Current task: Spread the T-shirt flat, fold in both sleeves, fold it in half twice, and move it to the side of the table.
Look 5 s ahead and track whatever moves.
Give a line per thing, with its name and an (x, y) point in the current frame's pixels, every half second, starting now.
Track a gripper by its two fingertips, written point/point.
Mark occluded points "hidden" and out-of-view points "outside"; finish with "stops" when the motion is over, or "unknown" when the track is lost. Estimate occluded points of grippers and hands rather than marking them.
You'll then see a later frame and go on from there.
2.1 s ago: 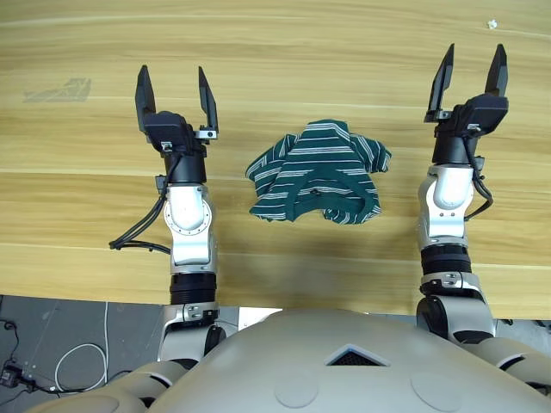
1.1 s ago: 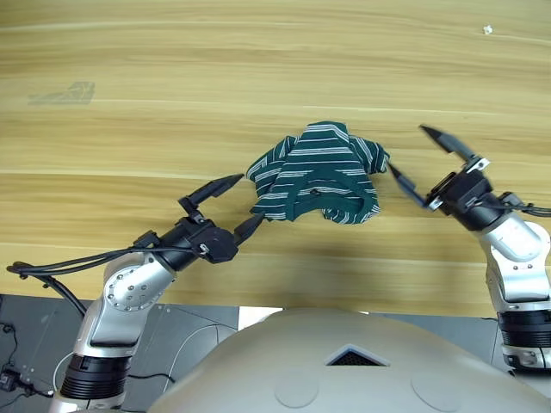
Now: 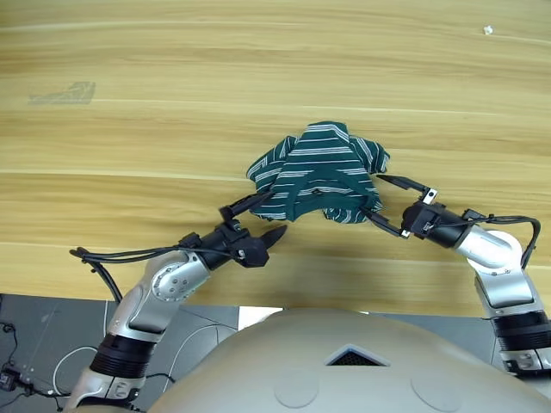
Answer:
green striped T-shirt: (318, 174) (318, 174) (317, 173) (317, 172) (319, 169) (320, 144) (325, 82) (329, 10) (303, 43) (315, 110) (310, 162)
left gripper: (275, 192)/(288, 225) (280, 196)/(288, 226) (280, 190)/(290, 221) (287, 193)/(294, 214) (286, 193)/(290, 197) (267, 139)/(271, 144) (226, 10)/(229, 15) outside (254, 7)/(257, 12) (236, 139)/(238, 144) (246, 217)/(248, 222)
right gripper: (359, 207)/(376, 176) (358, 206)/(371, 186) (363, 199)/(367, 193) (361, 200)/(365, 194) (360, 200)/(363, 194) (385, 152)/(388, 145) (451, 34)/(453, 24) outside (383, 36)/(384, 28) (379, 164)/(380, 159) (363, 234)/(364, 229)

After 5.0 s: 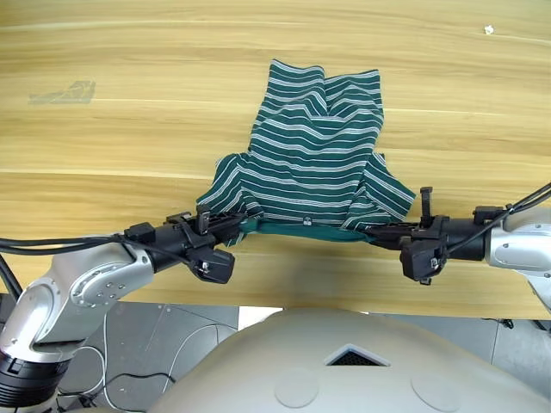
green striped T-shirt: (310, 162) (316, 185) (314, 184) (314, 181) (314, 182) (318, 184) stops
left gripper: (246, 217)/(248, 222) (247, 193)/(255, 233) (244, 101)/(257, 140) (236, 112)/(252, 149) (214, 108)/(235, 144) (178, 83)/(207, 123) (154, 89)/(191, 124) (170, 141)/(200, 159) (186, 192)/(209, 194) (190, 210)/(201, 208) (181, 207)/(185, 206)
right gripper: (363, 234)/(364, 229) (373, 279)/(368, 262) (404, 202)/(402, 187) (412, 207)/(411, 193) (412, 226)/(413, 212) (423, 226)/(423, 211) (433, 223)/(430, 206) outside outside outside outside

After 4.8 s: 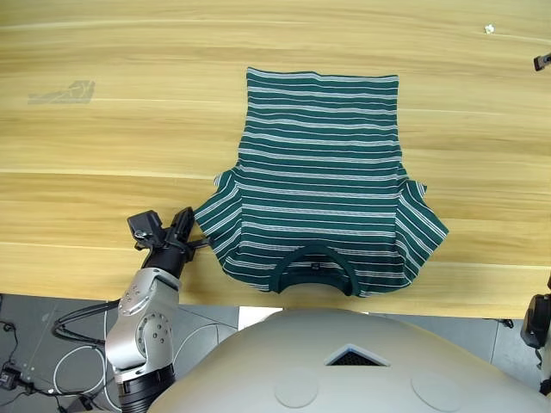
left gripper: (188, 207)/(191, 207) (171, 206)/(176, 205) (174, 206)/(180, 202) (189, 212)/(203, 210) (190, 211)/(205, 209) (195, 212)/(198, 212) (187, 198)/(191, 197) (218, 207)/(222, 207) (249, 217)/(253, 217) (259, 223)/(265, 228) (269, 230)/(278, 240)
right gripper: outside outside outside outside (532, 0)/(549, 0) (527, 0)/(549, 0) (518, 0)/(549, 0) (511, 0)/(543, 0) (504, 0)/(536, 0) (495, 13)/(525, 7) (487, 26)/(514, 15)

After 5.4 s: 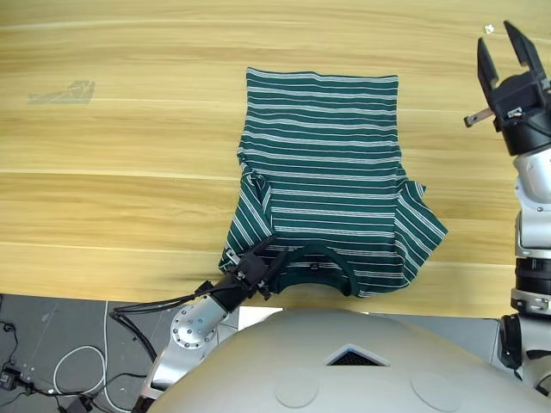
left gripper: (276, 235)/(288, 249) (216, 200)/(230, 206) (168, 172)/(185, 172) (185, 179)/(201, 179) (194, 182)/(210, 183) (201, 184)/(217, 185) (209, 188)/(225, 189) (216, 191)/(231, 193) (217, 192)/(233, 194) (223, 193)/(238, 194) (227, 195)/(242, 197)
right gripper: (480, 37)/(505, 21) (455, 142)/(468, 129) (432, 227)/(437, 216) (444, 230)/(450, 220) (449, 230)/(456, 221) (452, 231)/(457, 222) (444, 233)/(449, 224) (430, 237)/(434, 229) (424, 230)/(427, 225) (397, 234)/(400, 229) (379, 248)/(382, 234)

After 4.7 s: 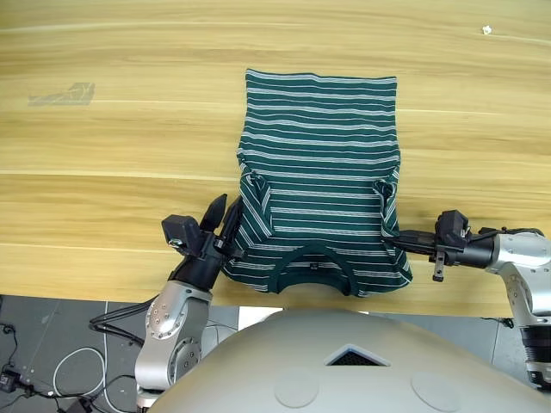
green striped T-shirt: (319, 184) (319, 184) (319, 184) (319, 184) (319, 184) (319, 184) (321, 201) (319, 211) (321, 164) (318, 140) (317, 133)
left gripper: (226, 194)/(241, 194) (227, 196)/(242, 199) (182, 194)/(194, 205) (217, 247)/(217, 257) (234, 244)/(236, 256) (236, 249)/(237, 254) (231, 274)/(231, 279) (220, 273)/(220, 278) (244, 169)/(244, 175) (223, 102)/(226, 107) (221, 93)/(231, 100)
right gripper: (382, 240)/(385, 236) (377, 253)/(380, 232) (388, 217)/(410, 175) (418, 246)/(422, 216) (389, 266)/(390, 238) (389, 258)/(390, 252) (402, 271)/(402, 264) (412, 263)/(412, 256) (399, 165)/(399, 158) (399, 93)/(403, 86) (396, 94)/(402, 86)

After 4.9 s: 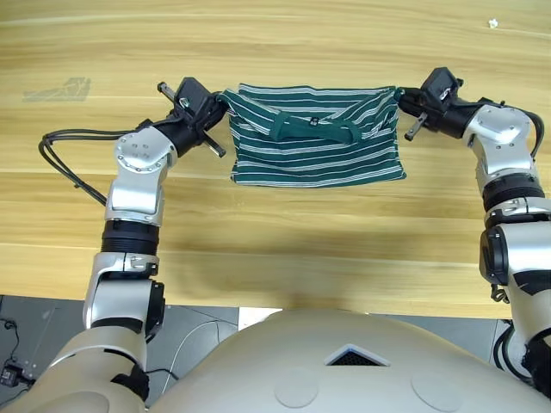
green striped T-shirt: (316, 135) (320, 125) (320, 125) (343, 139) (343, 164) (311, 187) (288, 182) (281, 177) (281, 177) (283, 178) (286, 179)
left gripper: (224, 95)/(228, 101) (209, 87)/(241, 99) (211, 91)/(251, 117) (189, 90)/(237, 116) (177, 91)/(230, 119) (184, 102)/(237, 130) (205, 113)/(254, 141) (203, 108)/(252, 147) (191, 144)/(224, 188) (230, 211)/(233, 246) (248, 218)/(248, 247)
right gripper: (393, 97)/(397, 89) (405, 81)/(421, 71) (388, 95)/(402, 80) (408, 133)/(415, 119) (397, 190)/(396, 177) (341, 243)/(334, 230) (297, 243)/(292, 229) (302, 213)/(303, 193) (347, 200)/(349, 180) (353, 241)/(348, 231) (335, 244)/(332, 235)

